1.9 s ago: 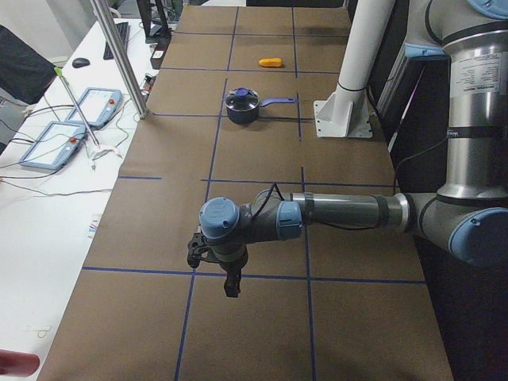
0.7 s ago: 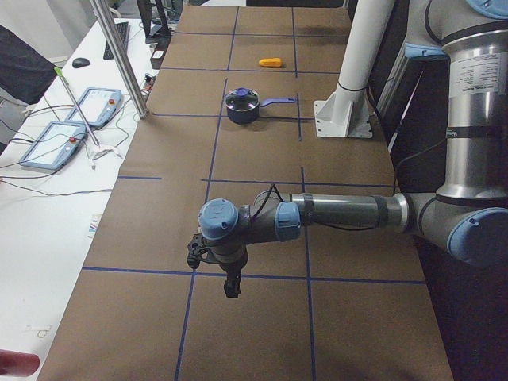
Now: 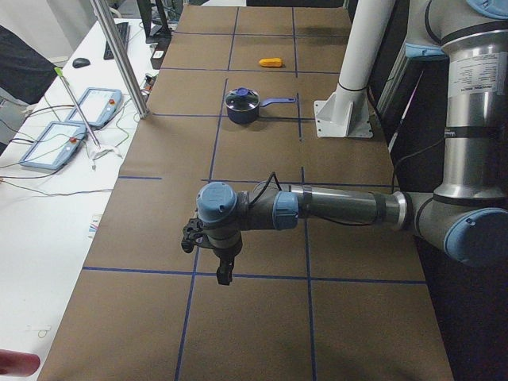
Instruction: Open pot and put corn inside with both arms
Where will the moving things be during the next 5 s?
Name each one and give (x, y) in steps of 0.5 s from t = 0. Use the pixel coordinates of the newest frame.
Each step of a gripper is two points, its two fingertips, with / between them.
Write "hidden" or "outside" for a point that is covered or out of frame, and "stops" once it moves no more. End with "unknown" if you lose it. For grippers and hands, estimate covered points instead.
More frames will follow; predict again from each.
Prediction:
robot's left gripper: (229, 277)/(235, 248) (231, 222)/(238, 197) (231, 171)/(235, 151) (238, 127)/(241, 111) (241, 100)/(245, 85) (239, 84)/(242, 71) (244, 88)/(247, 77) (241, 93)/(245, 82) (240, 96)/(244, 85) (240, 99)/(244, 88) (240, 101)/(243, 90)

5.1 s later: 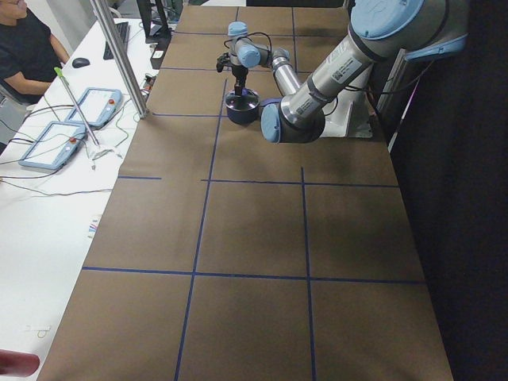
glass lid with blue knob: (242, 98) (245, 89) (245, 102) (244, 124) (243, 143) (243, 151) (244, 153) (246, 156) stops
robot's left gripper: (240, 100)/(243, 91) (244, 90)/(247, 82) (242, 103)/(246, 94) (242, 129)/(247, 120) (240, 146)/(245, 136) (241, 152)/(245, 142) (242, 156)/(246, 146) (244, 158)/(248, 148) (245, 157)/(250, 145) (248, 152)/(254, 139) (251, 144)/(256, 131)
robot's right gripper: (254, 4)/outside (254, 4)/outside (253, 4)/outside (252, 3)/outside (251, 7)/(251, 2) (248, 13)/(248, 8) (247, 16)/(247, 11) (246, 18)/(246, 12) (246, 21)/(246, 15) (246, 30)/(247, 23) (255, 50)/(256, 42)

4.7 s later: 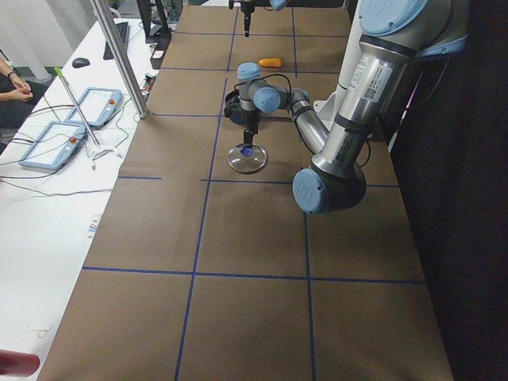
yellow corn cob: (271, 63) (271, 63) (271, 63) (271, 63) (271, 63) (263, 60) (250, 65) (238, 72) hidden hidden hidden
robot's left gripper: (250, 148)/(256, 135) (250, 142)/(256, 129) (249, 140)/(254, 126) (247, 139)/(252, 125) (246, 139)/(251, 125) (244, 139)/(250, 126) (233, 150)/(242, 136) (227, 164)/(237, 150) (225, 170)/(236, 156) (223, 173)/(234, 158) (220, 177)/(232, 162)
robot's right gripper: (248, 38)/(249, 31) (260, 55)/(261, 48) (269, 63)/(270, 55) (272, 67)/(273, 59) (272, 65)/(273, 62) (265, 61)/(265, 58) (249, 63)/(250, 60) (237, 76)/(239, 73) (241, 93)/(242, 90) (243, 97)/(244, 93) (243, 98)/(245, 89)

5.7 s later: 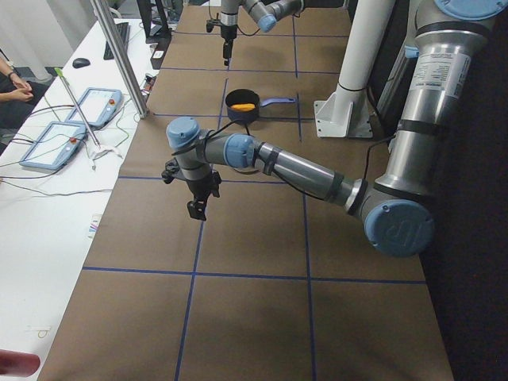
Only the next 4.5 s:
robot's left gripper: (205, 219)/(217, 198) (211, 266)/(221, 239) (217, 283)/(225, 254) (218, 287)/(225, 258) (220, 287)/(227, 258) stops
robot's right gripper: (227, 67)/(229, 59) (223, 42)/(223, 35) (227, 22)/(225, 16) (237, 11)/(236, 6) (247, 7)/(247, 2) (255, 5)/(255, 0) stops

